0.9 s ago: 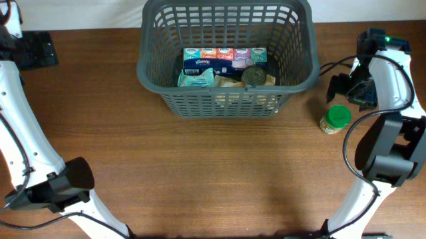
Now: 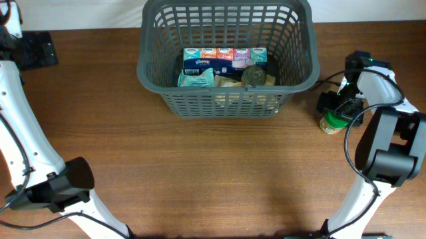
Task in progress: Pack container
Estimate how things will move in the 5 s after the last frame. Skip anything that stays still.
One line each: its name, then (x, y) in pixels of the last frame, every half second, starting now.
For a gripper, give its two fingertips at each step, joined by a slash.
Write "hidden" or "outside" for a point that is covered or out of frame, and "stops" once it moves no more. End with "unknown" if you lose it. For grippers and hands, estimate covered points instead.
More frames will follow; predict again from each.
green-lidded jar: (335, 119) (332, 120) (332, 120) (347, 93) (350, 38) (286, 30) (250, 66) (235, 71) (220, 72) stops
robot's right gripper: (318, 116)/(344, 125) (320, 117)/(340, 125) (321, 118)/(338, 125) (328, 101)/(346, 108) (357, 6)/(383, 8) (260, 35)/(280, 30) (233, 66)/(250, 61) (221, 66)/(242, 60) (245, 41)/(271, 35) outside (416, 34)/outside

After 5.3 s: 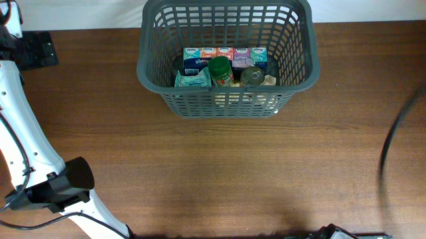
robot's left gripper: (2, 62)/(49, 55) (2, 62)/(49, 55) (2, 63)/(49, 55) (2, 63)/(49, 55) (2, 63)/(49, 55) (4, 63)/(51, 56) (67, 89)/(114, 89) (105, 143)/(144, 146) (121, 152)/(156, 157) stops
robot's right gripper: outside (385, 133)/outside (337, 120)/(380, 121) (295, 151)/(328, 145) (293, 156)/(325, 151) stops

